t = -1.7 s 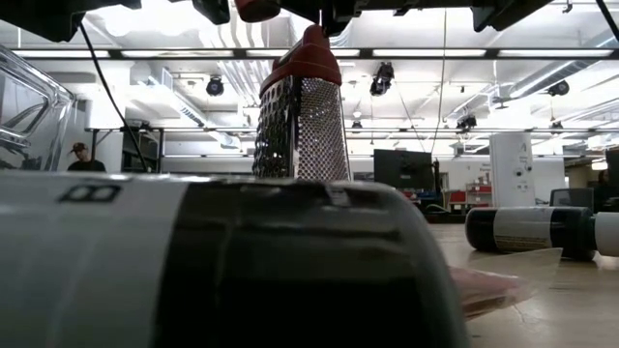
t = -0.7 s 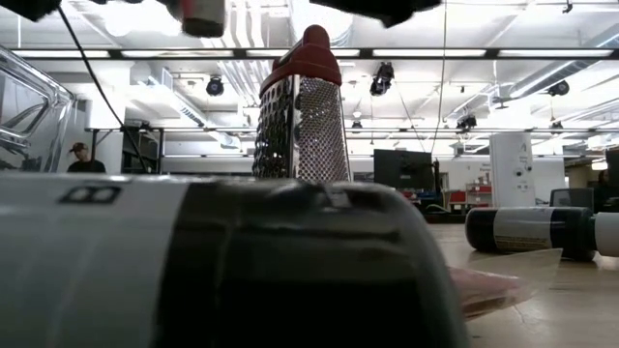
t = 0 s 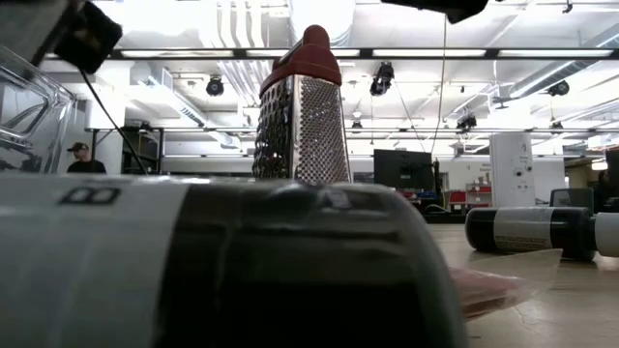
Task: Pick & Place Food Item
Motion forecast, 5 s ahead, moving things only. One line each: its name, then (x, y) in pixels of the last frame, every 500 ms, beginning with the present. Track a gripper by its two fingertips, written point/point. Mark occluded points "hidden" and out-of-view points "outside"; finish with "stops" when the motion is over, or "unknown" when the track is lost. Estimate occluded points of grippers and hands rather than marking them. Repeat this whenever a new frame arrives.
robot's left gripper: (69, 19)/outside outside outside outside outside (111, 56)/(54, 22) (159, 6)/outside outside outside outside outside
robot's right gripper: outside outside outside/(408, 10) (437, 1)/(420, 25) (448, 18)/(429, 41) (467, 55)/(446, 82) (516, 86)/(492, 116) (539, 161)/(517, 178) (547, 194)/(527, 209) (549, 234)/(528, 240) (539, 230)/(519, 238)

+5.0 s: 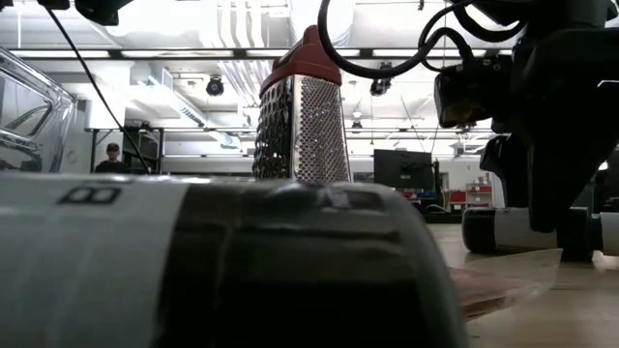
robot's right gripper: (539, 230)/(519, 238) (538, 230)/(518, 238) (535, 228)/(517, 237) (534, 227)/(517, 237) (537, 248)/(523, 251) (532, 246)/(525, 248) stops

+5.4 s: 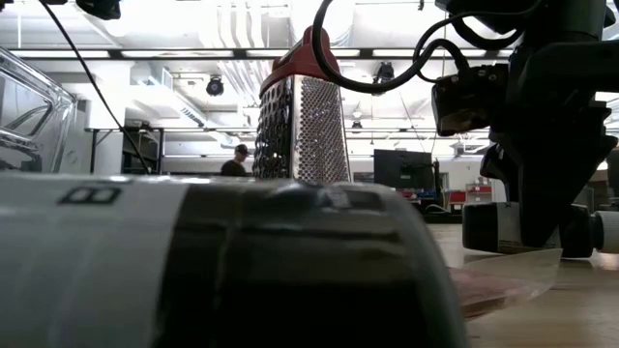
dark bottle with white label: (549, 230) (549, 230) (527, 227) (501, 220) (456, 196) (374, 97) (298, 2) (286, 2) (276, 2) stops
robot's right gripper: (533, 246)/(526, 248) (531, 246)/(525, 248) (502, 240)/(497, 241) (472, 227)/(468, 228) (432, 205)/(429, 206) (328, 86)/(330, 91) outside outside stops

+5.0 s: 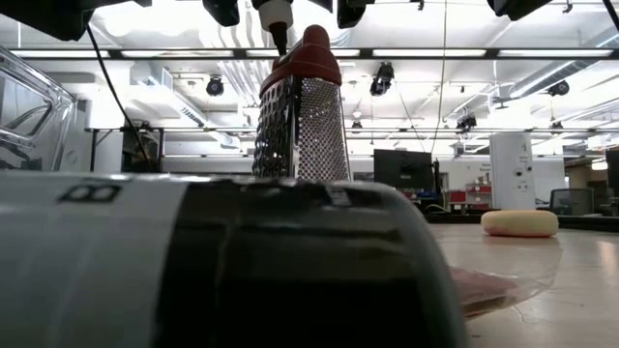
dark bottle with white label: (274, 3) (273, 3) (272, 2) (272, 2) (272, 2) (270, 3) (255, 3) (200, 6) (116, 15) (48, 10) (8, 4)
robot's right gripper: outside outside outside outside outside outside outside outside/(319, 16) outside/(356, 16) (394, 14)/(387, 31) outside/(417, 15)

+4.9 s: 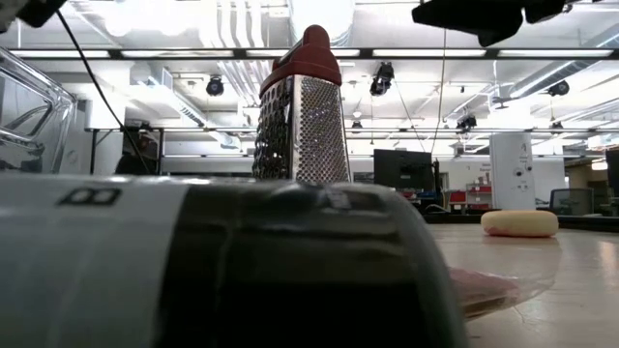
robot's left gripper: outside outside outside outside outside outside outside outside outside outside (230, 13)/outside
robot's right gripper: outside/(414, 18) outside/(420, 16) outside/(421, 19) outside/(421, 18) outside/(422, 17) outside/(422, 17) outside/(422, 17) outside/(422, 17) (435, 6)/(422, 24) (432, 5)/(416, 26) (431, 8)/(416, 26)

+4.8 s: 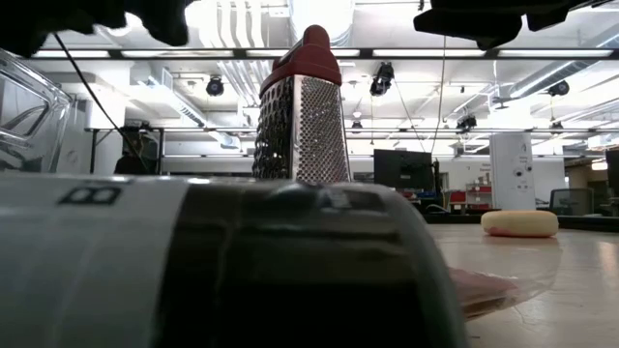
robot's left gripper: outside (239, 27)/(222, 14) (241, 40)/(226, 30) (244, 47)/(232, 37) (244, 52)/(231, 43) (244, 52)/(231, 43) stops
robot's right gripper: (432, 6)/(416, 26) (408, 29)/(401, 39) (394, 64)/(392, 68) (428, 65)/(424, 73) (433, 113)/(430, 116) (460, 156)/(459, 154) (484, 181)/(484, 181) (499, 210)/(495, 206) (508, 190)/(504, 187) (510, 194)/(508, 193) (514, 206)/(511, 205)

